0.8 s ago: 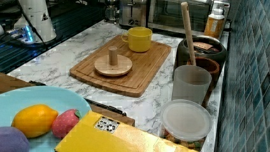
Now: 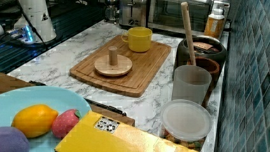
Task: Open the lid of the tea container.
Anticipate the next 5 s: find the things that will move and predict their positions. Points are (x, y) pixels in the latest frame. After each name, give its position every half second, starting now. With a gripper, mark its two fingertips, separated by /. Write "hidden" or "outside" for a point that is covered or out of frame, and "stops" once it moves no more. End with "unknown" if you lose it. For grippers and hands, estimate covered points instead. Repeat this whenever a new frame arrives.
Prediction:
round wooden lid with peg handle: (113, 63) (113, 63) (113, 63) (113, 63) (113, 63) (113, 63) (113, 63) (113, 64) (113, 64) (113, 63) (110, 58)
black robot gripper: outside outside (105, 26)/(134, 21) (105, 31)/(133, 27) (104, 41)/(131, 38) (103, 50)/(130, 49) (104, 57)/(128, 56) (106, 59)/(125, 59) (108, 62)/(121, 62) (109, 63)/(118, 63) (106, 58)/(115, 59)

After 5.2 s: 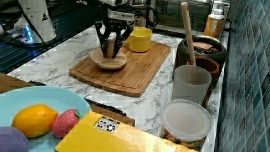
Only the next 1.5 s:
round wooden lid with peg handle: (109, 57) (126, 35) (133, 18) (137, 5)
black robot gripper: (105, 57)/(114, 58) (122, 35)/(131, 35) (129, 18)/(139, 17) (132, 5)/(143, 5)

